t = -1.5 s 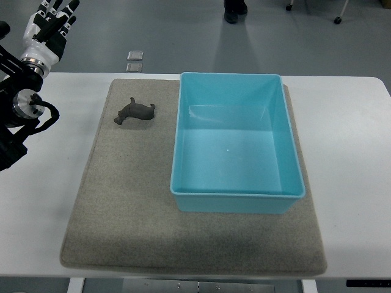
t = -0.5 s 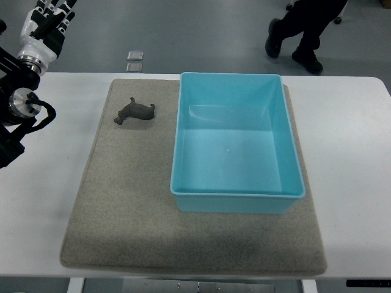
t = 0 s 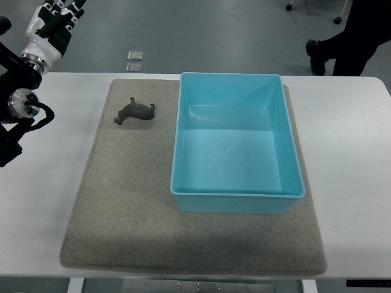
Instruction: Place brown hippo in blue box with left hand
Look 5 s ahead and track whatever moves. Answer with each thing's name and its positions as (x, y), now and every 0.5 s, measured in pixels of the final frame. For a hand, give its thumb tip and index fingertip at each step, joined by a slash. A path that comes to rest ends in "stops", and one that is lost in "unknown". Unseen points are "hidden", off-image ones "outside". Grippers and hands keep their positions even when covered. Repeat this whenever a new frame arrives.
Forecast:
brown toy hippo: (136, 111) (136, 111) (136, 111) (136, 111) (136, 111) (136, 111) (136, 111) (136, 111) (135, 102) (147, 77) (178, 50)
black and white robot hand: (71, 15)/(84, 0) (97, 38)/(102, 10) (123, 61)/(120, 21) (133, 83)/(133, 39) (133, 103)/(144, 61) (133, 116)/(149, 80) (133, 120)/(147, 93) (133, 117)/(145, 103) (132, 107)/(143, 94) (144, 84)/(155, 69) (175, 58)/(188, 40)

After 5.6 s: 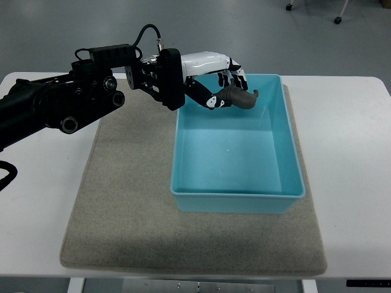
brown toy hippo: (236, 97) (249, 134) (244, 147) (241, 157) stops
black and white robot hand: (230, 104)/(247, 89) (242, 140)/(261, 128) (238, 152)/(256, 142) (235, 154)/(261, 135) (237, 120)/(263, 80) (222, 59)/(224, 4) (167, 18)/(149, 1) (134, 11)/(112, 1) (108, 15)/(91, 2) (96, 18)/(90, 4) (83, 22)/(90, 6)

